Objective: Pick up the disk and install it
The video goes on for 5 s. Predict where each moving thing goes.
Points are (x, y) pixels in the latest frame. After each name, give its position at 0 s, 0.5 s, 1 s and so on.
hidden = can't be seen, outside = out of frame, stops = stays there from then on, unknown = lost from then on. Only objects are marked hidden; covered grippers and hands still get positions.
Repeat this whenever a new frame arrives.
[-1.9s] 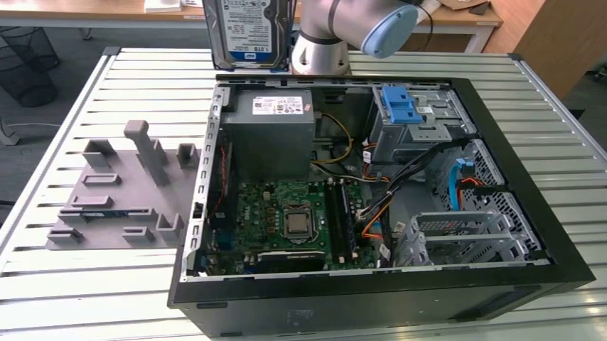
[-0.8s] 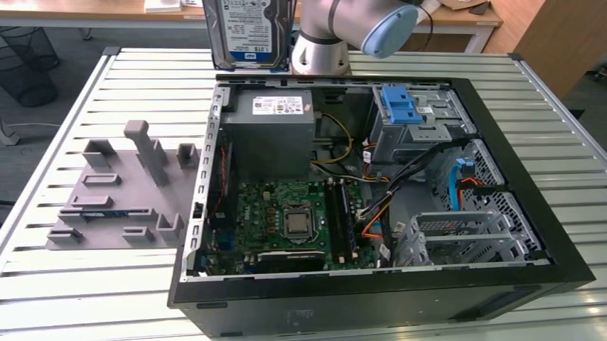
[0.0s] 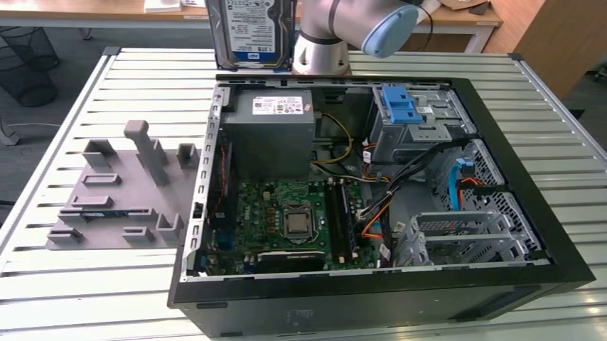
hard drive in blue caddy: (251, 27) (254, 27) (256, 27) (257, 27) (258, 27) (259, 27) (261, 27) (262, 27) (264, 27) (270, 27) (280, 27)

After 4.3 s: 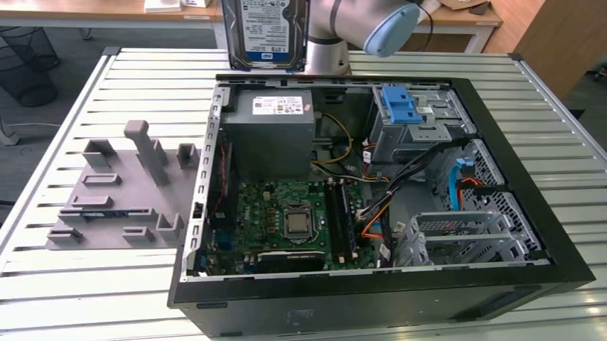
hard drive in blue caddy: (266, 27) (276, 27) (283, 27) (286, 27) (289, 27) (291, 27) (293, 27) (296, 27) (299, 27) stops

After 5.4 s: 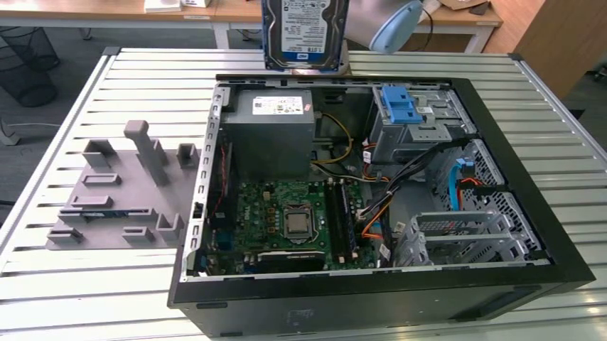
hard drive in blue caddy: (304, 27) (307, 27) (310, 27) (312, 27) (314, 27) stops

